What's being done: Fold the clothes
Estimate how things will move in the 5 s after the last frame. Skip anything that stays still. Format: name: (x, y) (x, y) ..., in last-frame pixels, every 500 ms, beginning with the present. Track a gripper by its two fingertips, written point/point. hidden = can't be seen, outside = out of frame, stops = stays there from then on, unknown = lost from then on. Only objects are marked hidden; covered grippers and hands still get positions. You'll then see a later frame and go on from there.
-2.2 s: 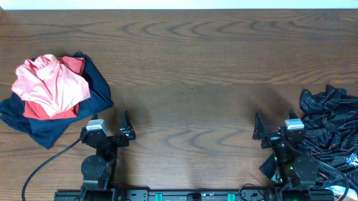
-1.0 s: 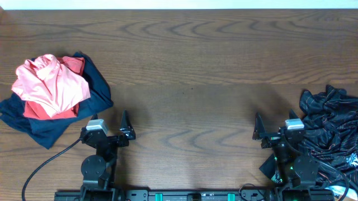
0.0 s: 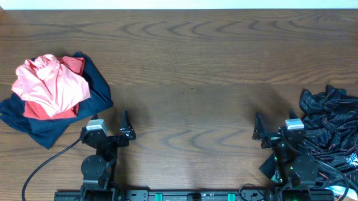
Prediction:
black jersey with logos: (326, 142) (326, 142) (326, 142) (326, 143) (325, 143) (317, 124) (312, 113) (311, 112) (311, 110) (297, 105) (268, 102)
robot's right gripper: (257, 114)/(287, 111) (255, 116)/(284, 114) (259, 104)/(288, 105) (292, 108)/(317, 118) (304, 117)/(307, 119) (307, 56)/(307, 56) (297, 57)/(317, 74) (272, 116)/(296, 132) (263, 135)/(282, 146) (230, 102)/(230, 102) (175, 84)/(189, 80)

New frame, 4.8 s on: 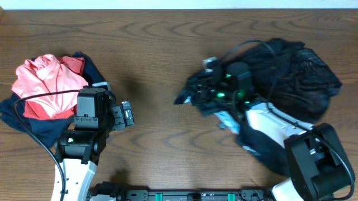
black jersey with logos: (274, 99) (260, 107) (260, 107) (260, 107) (244, 99) (222, 91) (222, 91) (222, 91) (222, 91) (222, 89) (218, 89)
robot's left gripper: (99, 115)/(128, 108) (108, 111)/(135, 105) (141, 105)/(165, 101) (174, 103)/(192, 104) (163, 86)/(163, 86) (133, 100)/(156, 92) (163, 128)/(185, 119) (183, 142)/(206, 133) (191, 142)/(214, 132) (205, 131)/(217, 126) (205, 132)/(206, 132)
robot's right gripper: (184, 85)/(185, 84) (210, 84)/(232, 88) (272, 97)/(297, 111) (277, 103)/(302, 117) (277, 103)/(302, 118) (276, 103)/(302, 117) (276, 104)/(302, 118) stops

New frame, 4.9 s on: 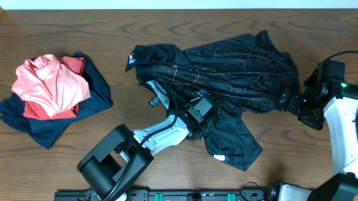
black jersey with logos: (222, 89) (205, 90) (202, 91) (199, 92) (197, 92) stops
robot's left gripper: (208, 130)/(209, 130) (157, 131)/(157, 130) (133, 130)/(133, 129) (133, 130)/(133, 129) (133, 130)/(133, 129) (133, 128)/(134, 128) (133, 128)/(134, 127) (133, 127)/(134, 127) (134, 125)/(135, 124) stops
robot's right gripper: (276, 107)/(302, 121) (274, 109)/(298, 122) (251, 115)/(270, 124) (237, 124)/(257, 131) (243, 126)/(249, 128) (268, 113)/(268, 113) (292, 102)/(301, 105) (266, 109)/(283, 116) (259, 105)/(275, 113) (260, 97)/(272, 104) (266, 105)/(266, 105)

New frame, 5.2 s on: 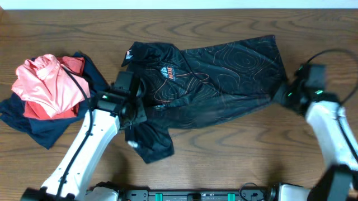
black jersey with logos: (199, 89) (207, 73) (228, 96) (220, 102) (210, 89) (210, 89) (215, 87) (224, 20) (226, 45) (227, 68) (227, 89)
robot's left gripper: (134, 119)/(135, 118) (113, 79)/(114, 79) (98, 72)/(98, 72) (110, 65)/(110, 64) (110, 63)/(111, 62) (98, 67)/(99, 67) (120, 33)/(121, 33) outside (135, 34)/(136, 34) (140, 105)/(140, 105) (141, 143)/(142, 142)
robot's right gripper: (279, 95)/(279, 95) (335, 76)/(335, 76) outside (356, 70)/(356, 70) (357, 68)/(357, 68) outside (347, 44)/(347, 44) outside outside (336, 106)/(336, 106) (318, 137)/(318, 137)

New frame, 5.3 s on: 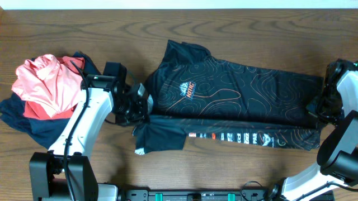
black jersey with logos: (227, 102) (229, 100) (231, 98) (233, 97) (233, 97) (233, 99) (234, 107) stops
robot's left gripper: (149, 120)/(149, 120) (156, 93)/(156, 93) (160, 85)/(160, 85) (150, 92)/(167, 89) (145, 114)/(162, 110) (156, 121)/(156, 121) (153, 135)/(154, 135) (167, 115)/(167, 115) (170, 80)/(171, 80) (164, 98)/(173, 95) (158, 103)/(168, 100)
robot's right gripper: (318, 128)/(318, 128) (318, 116)/(318, 116) (321, 117)/(321, 117) (324, 113)/(332, 121) (312, 128)/(323, 138) (312, 137)/(316, 141) (316, 144)/(316, 144) (316, 145)/(316, 145) (314, 146)/(314, 146) (324, 130)/(324, 130) (320, 104)/(328, 112)

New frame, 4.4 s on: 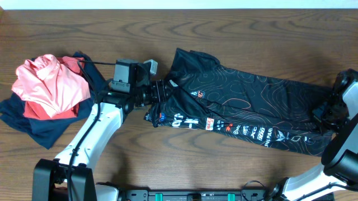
black jersey with logos: (235, 105) (235, 105) (235, 105) (235, 105) (235, 114) (235, 115) (235, 115) (235, 114) (229, 109) (221, 106) (221, 108)
robot's left gripper: (165, 94)/(174, 91) (159, 103)/(169, 100) (154, 101)/(167, 100) (155, 112)/(165, 110) (148, 139)/(149, 139) (136, 117)/(157, 115) (151, 73)/(170, 73) (174, 76)/(180, 77) (171, 64)/(172, 64) (168, 71)/(169, 70) (166, 72)/(167, 72)
robot's right gripper: (324, 132)/(324, 132) (324, 109)/(327, 112) (313, 120)/(318, 125) (304, 133)/(311, 140) (304, 133)/(312, 141) (303, 130)/(314, 140) (293, 104)/(308, 114) (286, 103)/(301, 111) (287, 92)/(304, 101) (298, 69)/(317, 80) (298, 79)/(312, 87)

